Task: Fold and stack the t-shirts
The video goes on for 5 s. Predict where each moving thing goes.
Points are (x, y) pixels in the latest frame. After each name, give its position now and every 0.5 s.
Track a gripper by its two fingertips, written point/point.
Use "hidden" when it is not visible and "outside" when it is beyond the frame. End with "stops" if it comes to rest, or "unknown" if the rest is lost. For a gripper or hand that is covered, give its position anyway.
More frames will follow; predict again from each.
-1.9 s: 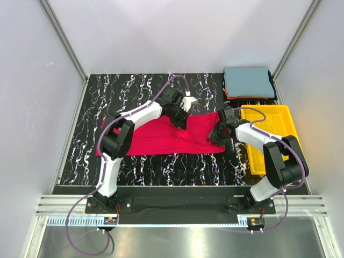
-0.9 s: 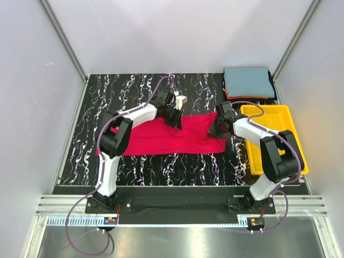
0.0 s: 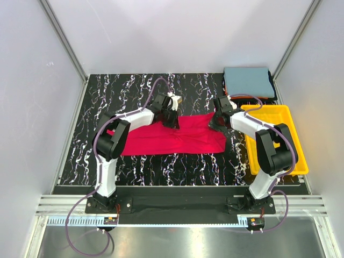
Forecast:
left gripper: (179, 129)/(175, 128) (181, 125)/(177, 126) (180, 120)/(176, 122) (166, 120)/(161, 121) (153, 119)/(145, 121) (143, 119)/(134, 121) (144, 119)/(134, 121) (143, 119)/(133, 122) (140, 121)/(130, 124) (135, 121)/(124, 125) (132, 120)/(119, 125)
right gripper: (209, 126)/(215, 130) (209, 126)/(215, 130) (209, 126)/(215, 130) (211, 122)/(217, 126) (213, 119)/(218, 123) (215, 116)/(220, 119) (217, 119)/(223, 123) (217, 116)/(222, 120) (216, 116)/(221, 119) (215, 112)/(220, 115) (211, 102)/(217, 106)

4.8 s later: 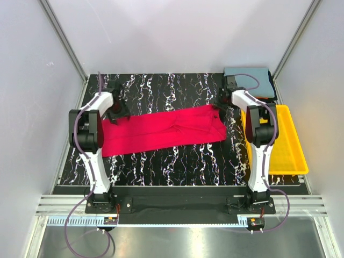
red t-shirt: (162, 131) (164, 125) (165, 121) (162, 126) (160, 129) (159, 129) (159, 126) (159, 123) stops
left gripper: (130, 119)/(116, 125) (138, 120)/(126, 126) (139, 126)/(130, 133) (131, 140)/(123, 148) (129, 142)/(120, 150) (131, 145)/(123, 154) (132, 141)/(124, 150) (131, 128)/(122, 136) (126, 122)/(117, 129) (117, 121)/(109, 130) (109, 120)/(101, 131)
right gripper: (213, 106)/(218, 110) (208, 94)/(214, 98) (205, 78)/(212, 83) (211, 96)/(216, 102) (211, 104)/(216, 109) (211, 103)/(216, 108) (211, 97)/(216, 102) (211, 89)/(217, 94) (202, 96)/(208, 102) (171, 125)/(178, 133) (139, 154)/(149, 164)

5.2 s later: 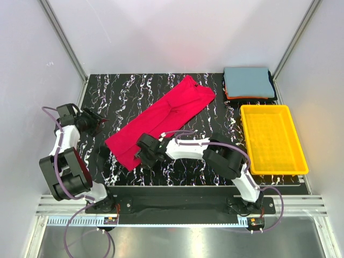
red t-shirt: (159, 123) (159, 123) (160, 123) (162, 124) (175, 131) (182, 137) (185, 139) (185, 139) stops
left gripper: (108, 120)/(100, 131) (108, 120)/(100, 131) (110, 120)/(101, 130) (115, 119)/(106, 130) (144, 128)/(134, 134) (160, 156)/(155, 158) (162, 171)/(158, 172) (161, 184)/(157, 186) (164, 187)/(159, 188) stops
right gripper: (135, 156)/(144, 167) (130, 163)/(138, 171) (131, 168)/(138, 173) (143, 171)/(149, 177) (178, 181)/(184, 186) (198, 187)/(203, 191) (203, 189)/(207, 192) (206, 190)/(210, 193) (206, 190)/(210, 193) (206, 191)/(210, 193) (208, 193)/(211, 195)

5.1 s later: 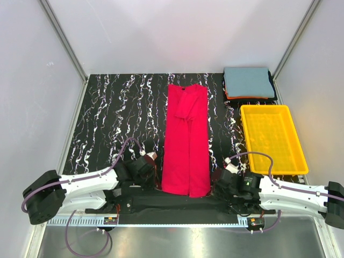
red t-shirt: (187, 140) (187, 139) (187, 134) (187, 130) (187, 130) (187, 130) (187, 130) (187, 130) (187, 130) (187, 129) (187, 125)
left gripper: (162, 189)/(159, 189) (164, 185)/(161, 185) (169, 165)/(165, 167) (171, 153)/(166, 154) (172, 166)/(167, 168) (174, 167)/(167, 171) (175, 168)/(168, 172) (176, 169)/(169, 172) (177, 166)/(169, 170) (176, 161)/(168, 166) (174, 146)/(168, 150)
right gripper: (208, 193)/(212, 196) (208, 187)/(211, 191) (203, 161)/(206, 170) (200, 151)/(205, 154) (199, 148)/(204, 150) (199, 150)/(204, 151) (199, 150)/(203, 152) (198, 151)/(202, 152) (198, 151)/(203, 152) (200, 150)/(204, 151) (202, 141)/(206, 144)

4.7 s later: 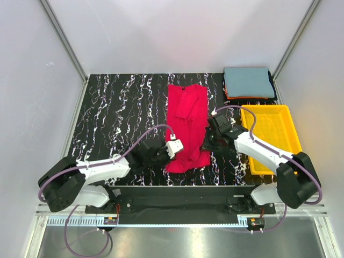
red t-shirt: (187, 128) (187, 123) (187, 119) (188, 118) (188, 118) (187, 117) (186, 117) (186, 117) (186, 117) stops
left gripper: (175, 159)/(168, 163) (173, 135)/(167, 139) (172, 119)/(168, 122) (172, 114)/(168, 118) (171, 114)/(167, 118) (168, 113)/(165, 116) (169, 130)/(164, 132) (170, 143)/(164, 144) (169, 141)/(163, 144) (166, 145)/(161, 147) (164, 147)/(160, 149)
right gripper: (200, 148)/(205, 150) (203, 135)/(207, 138) (206, 122)/(210, 125) (205, 116)/(209, 118) (205, 114)/(209, 117) (206, 119)/(211, 121) (206, 131)/(211, 133) (207, 142)/(211, 145) (206, 145)/(210, 149) (207, 147)/(211, 150) (207, 149)/(211, 152)

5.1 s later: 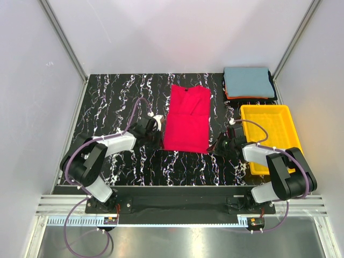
left gripper: (164, 147)/(160, 149) (169, 134)/(163, 136) (176, 111)/(169, 112) (177, 107)/(170, 108) (176, 108)/(169, 109) (176, 108)/(169, 109) (176, 110)/(169, 111) (173, 112)/(166, 114) (165, 130)/(159, 131) (165, 148)/(159, 149) (168, 156)/(162, 157)
right gripper: (207, 150)/(211, 153) (211, 152)/(214, 155) (208, 148)/(213, 151) (207, 147)/(212, 151) (207, 149)/(212, 152) (209, 151)/(213, 154) (210, 152)/(214, 155) (212, 154)/(216, 157) (211, 154)/(216, 158) (211, 155)/(217, 161) (210, 156)/(216, 162)

